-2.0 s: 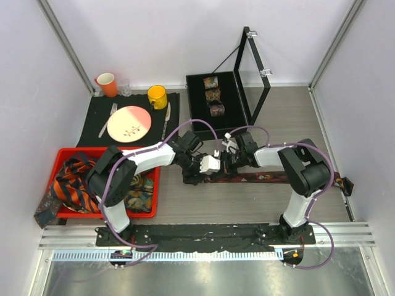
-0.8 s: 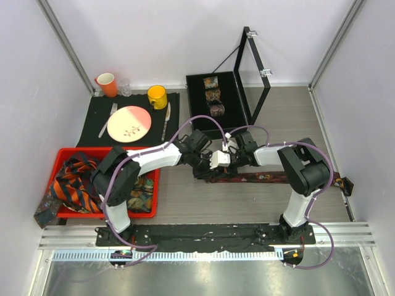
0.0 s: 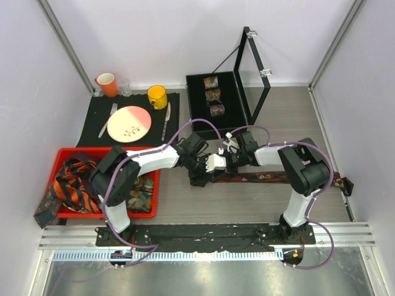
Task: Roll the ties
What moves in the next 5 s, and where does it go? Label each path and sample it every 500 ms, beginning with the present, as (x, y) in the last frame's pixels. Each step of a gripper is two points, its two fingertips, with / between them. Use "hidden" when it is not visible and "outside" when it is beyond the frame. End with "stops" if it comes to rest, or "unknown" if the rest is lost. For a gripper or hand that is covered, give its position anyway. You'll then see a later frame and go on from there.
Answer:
robot's left gripper: (204, 174)/(205, 186) (207, 172)/(208, 181) (212, 174)/(213, 180) (210, 176)/(211, 181) (210, 176)/(210, 181) (210, 176)/(210, 181) (207, 172)/(208, 185) (209, 171)/(211, 185) (218, 172)/(219, 186) (218, 177)/(217, 184) (208, 173)/(209, 185)

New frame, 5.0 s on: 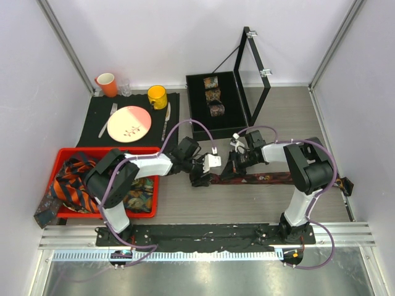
robot's left gripper: (209, 173)/(209, 186) (216, 176)/(216, 182) (221, 175)/(221, 181) (217, 177)/(218, 182) (216, 176)/(216, 181) (215, 173)/(215, 185) (214, 169)/(214, 186) (225, 170)/(224, 187) (224, 176)/(224, 182) (218, 173)/(218, 188) (209, 163)/(214, 182)

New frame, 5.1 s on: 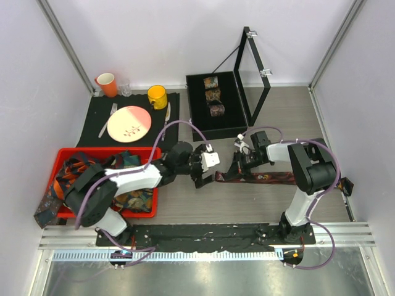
robot's left gripper: (208, 160)/(214, 180) (218, 166)/(218, 185) (223, 169)/(222, 183) (220, 177)/(220, 180) (217, 179)/(217, 181) (217, 176)/(217, 177) (214, 177)/(214, 179) (214, 177)/(214, 179) (213, 177)/(214, 179) (205, 171)/(208, 184) (213, 168)/(215, 184)
robot's right gripper: (226, 179)/(226, 179) (226, 179)/(226, 179) (226, 179)/(227, 179) (226, 179)/(227, 179) (230, 173)/(232, 174) (232, 179)/(233, 179) (229, 178)/(231, 179) (218, 173)/(223, 176) (217, 176)/(218, 176) (221, 176)/(221, 176) (223, 177)/(223, 177)

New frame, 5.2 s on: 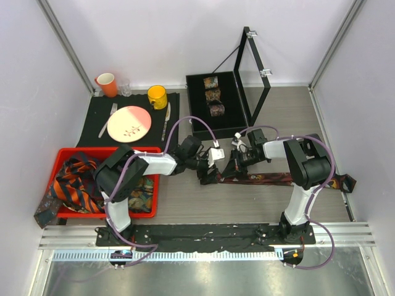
robot's left gripper: (216, 168)/(219, 182) (217, 176)/(218, 180) (215, 177)/(215, 181) (214, 176)/(215, 181) (212, 173)/(214, 187) (218, 178)/(219, 182) (217, 177)/(217, 182) (217, 177)/(217, 182) (215, 172)/(217, 188) (223, 170)/(226, 185) (219, 175)/(220, 182)

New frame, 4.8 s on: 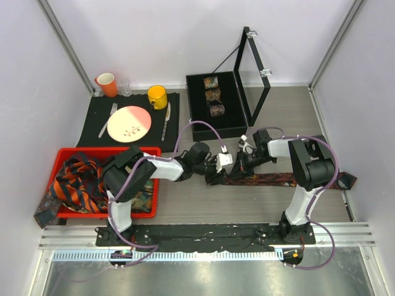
robot's left gripper: (225, 176)/(226, 182) (216, 175)/(216, 182) (217, 174)/(217, 181) (215, 170)/(215, 185) (224, 167)/(224, 186) (226, 176)/(225, 182) (223, 173)/(222, 186) (219, 172)/(220, 185) (219, 176)/(220, 180) stops
robot's right gripper: (229, 179)/(229, 179) (224, 175)/(228, 177) (220, 176)/(223, 178) (226, 179)/(226, 179) (228, 179)/(228, 179) (228, 178)/(228, 178) (227, 179)/(228, 179) (226, 179)/(226, 179) (227, 176)/(229, 177) (224, 170)/(230, 172) (223, 177)/(223, 177)

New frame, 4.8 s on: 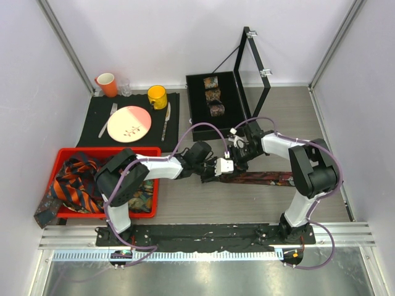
robot's left gripper: (218, 175)/(219, 179) (217, 172)/(218, 182) (221, 168)/(222, 185) (226, 166)/(224, 184) (229, 172)/(224, 186) (228, 176)/(227, 179) (226, 175)/(226, 179) (224, 170)/(225, 174) (223, 173)/(223, 176) stops
robot's right gripper: (220, 175)/(226, 177) (225, 178)/(226, 178) (231, 180)/(231, 180) (231, 179)/(231, 179) (231, 179)/(232, 179) (231, 178)/(232, 179) (237, 170)/(240, 172) (238, 173)/(240, 174) (235, 171)/(239, 174) (227, 171)/(232, 174) (229, 174)/(229, 174)

